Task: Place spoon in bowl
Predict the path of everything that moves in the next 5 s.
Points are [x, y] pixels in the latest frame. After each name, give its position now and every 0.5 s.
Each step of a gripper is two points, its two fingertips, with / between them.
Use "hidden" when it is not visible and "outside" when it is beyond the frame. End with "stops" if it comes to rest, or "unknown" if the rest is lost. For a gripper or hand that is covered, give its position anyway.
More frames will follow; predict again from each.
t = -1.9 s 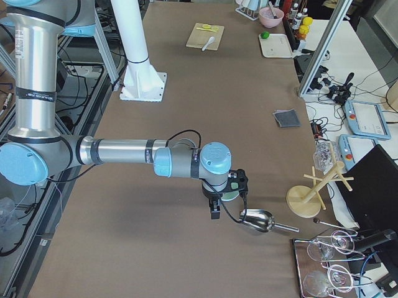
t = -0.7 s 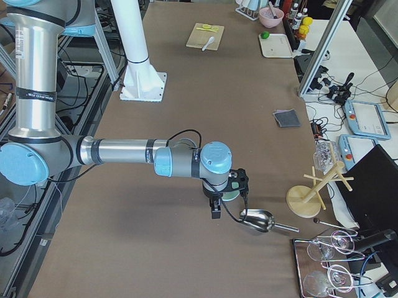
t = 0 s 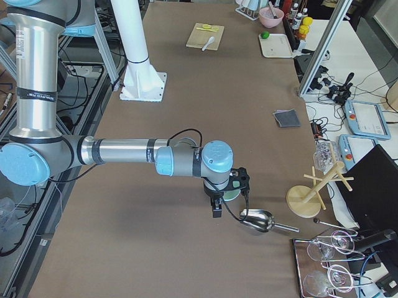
light green bowl: [226, 188] [226, 188] [226, 188] [226, 188] [226, 188] [226, 188] [226, 188] [226, 188] [227, 170] [229, 138] [229, 110]
robot's left gripper: outside outside outside outside outside outside outside outside outside outside [225, 4]/[222, 7]
robot's right gripper: [213, 190]/[216, 212] [214, 189]/[216, 211] [217, 186]/[220, 208] [230, 179]/[236, 200] [232, 192]/[239, 211] [228, 189]/[234, 208] [223, 192]/[229, 210] [224, 199]/[226, 205] [230, 183]/[230, 184] [233, 144]/[234, 145] [227, 117]/[227, 118]

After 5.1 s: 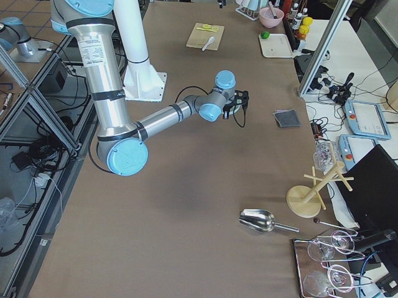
light green bowl: [229, 105] [223, 90] [220, 84] stops
robot's left gripper: [224, 7]/[221, 9] [221, 17]/[216, 19] [220, 21]/[215, 23] [220, 23]/[215, 26] [219, 25]/[214, 27] [218, 29]/[212, 32] [215, 35]/[211, 36] [214, 37]/[212, 38] [214, 38]/[211, 39] stops
robot's right gripper: [227, 113]/[227, 114] [222, 97]/[222, 97] [216, 91]/[216, 92] [216, 90]/[216, 91] [218, 82]/[217, 89] [219, 72]/[216, 85] stops

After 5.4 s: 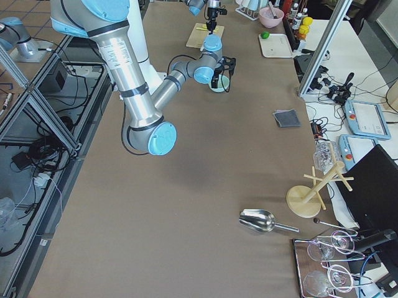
white spoon: [207, 43] hidden hidden hidden hidden hidden hidden hidden hidden [221, 85] [221, 85]
robot's left gripper: [211, 37]/[210, 37] [220, 38]/[220, 38] [219, 58]/[219, 58] [215, 73]/[215, 73] [218, 75]/[218, 75] [223, 72]/[223, 72] [223, 72]/[223, 73] [226, 61]/[226, 62] [236, 41]/[234, 45] [239, 9]/[236, 14] outside
robot's right gripper: [219, 74]/[216, 87] [218, 75]/[216, 88] [220, 76]/[217, 90] [221, 79]/[217, 93] [220, 84]/[217, 99] [220, 87]/[217, 101] [220, 87]/[217, 102] [225, 92]/[222, 107] [220, 121]/[221, 138] [210, 162]/[213, 182] [208, 178]/[211, 199]

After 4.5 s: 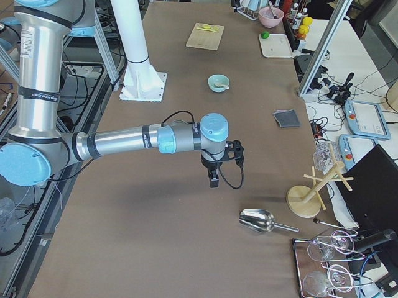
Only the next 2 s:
robot's left gripper: [239, 7]/[236, 12] outside outside outside outside
robot's right gripper: [210, 164]/[213, 185] [208, 179]/[212, 200] [207, 187]/[209, 208] [208, 188]/[210, 210] [208, 185]/[210, 206]

